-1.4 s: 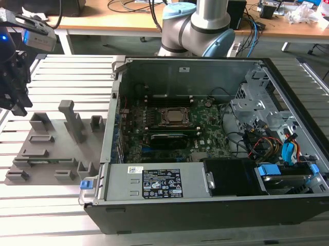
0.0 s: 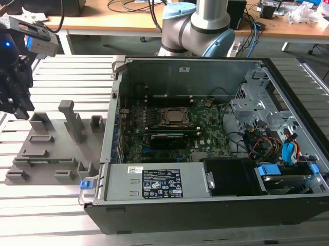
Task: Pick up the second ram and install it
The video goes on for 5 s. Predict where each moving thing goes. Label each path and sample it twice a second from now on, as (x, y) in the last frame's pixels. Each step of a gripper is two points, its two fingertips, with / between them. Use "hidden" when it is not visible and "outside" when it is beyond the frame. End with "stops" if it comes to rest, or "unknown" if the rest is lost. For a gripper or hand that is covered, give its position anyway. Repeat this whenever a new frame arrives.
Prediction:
black two-finger gripper: (24, 118)/(29, 110) (24, 119)/(30, 111) (25, 120)/(31, 112) (26, 121)/(31, 113) (27, 122)/(32, 114) (27, 124)/(33, 115) (28, 125)/(34, 117) (29, 126)/(34, 118) (30, 127)/(35, 119) (31, 128)/(36, 120) (32, 130)/(37, 121)

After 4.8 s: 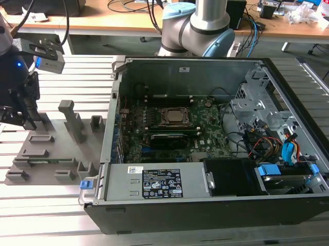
black two-finger gripper: (31, 129)/(36, 120) (32, 130)/(37, 121) (33, 131)/(38, 122) (33, 132)/(38, 123) (34, 133)/(39, 124) (35, 134)/(40, 125) (35, 135)/(40, 126) (36, 136)/(41, 128) (37, 138)/(42, 129) (38, 140)/(43, 131) (39, 143)/(43, 135)

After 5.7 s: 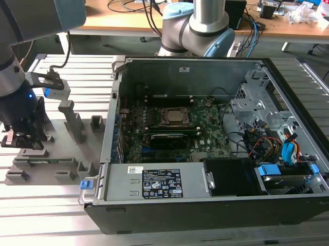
black two-finger gripper: (40, 149)/(44, 140) (41, 155)/(46, 147) (43, 161)/(47, 153) (44, 163)/(48, 155) (45, 164)/(48, 157) (45, 163)/(48, 158) stops

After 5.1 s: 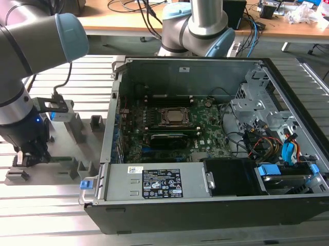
green RAM module: (43, 160) (42, 159) (41, 157) (40, 156) (39, 155) (38, 153) (37, 151) (36, 150) (34, 148) (32, 146) (30, 142)
black two-finger gripper: (45, 161)/(46, 158) (44, 160)/(45, 157) (43, 159)/(44, 156) (42, 158)/(43, 155) (41, 156)/(42, 153) (40, 154)/(41, 151) (39, 153)/(40, 150) (38, 151)/(39, 148) (37, 150)/(38, 147) (35, 147)/(36, 144) (32, 144)/(33, 140)

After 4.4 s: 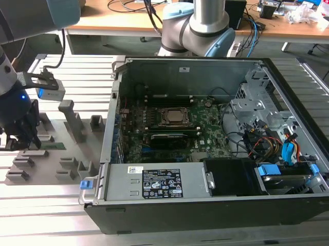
green RAM module: (33, 147) (30, 143) (27, 139) (25, 136) (24, 135) (23, 134) (22, 132) (22, 131) (21, 130) (19, 129) (18, 126)
black two-finger gripper: (35, 148)/(36, 145) (33, 144)/(34, 141) (30, 141)/(31, 137) (27, 138)/(29, 134) (26, 136)/(28, 133) (25, 135)/(27, 132) (24, 134)/(26, 131) (24, 133)/(25, 130) (23, 132)/(24, 128) (21, 130)/(23, 127) (20, 128)/(21, 124)

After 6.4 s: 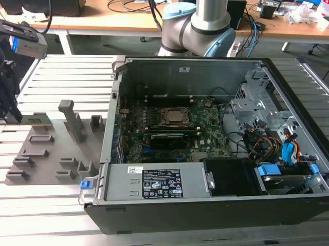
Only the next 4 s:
green RAM module: (13, 120) (10, 117) (6, 111) (3, 107) (1, 104) (8, 104) (17, 104) (26, 104) (33, 104)
black two-finger gripper: (15, 121)/(16, 118) (12, 118)/(14, 115) (9, 113)/(10, 110) (5, 109)/(7, 105) (3, 106)/(5, 102) (10, 105)/(12, 101) (19, 105)/(21, 101) (29, 105)/(30, 101) (36, 105)/(38, 101)

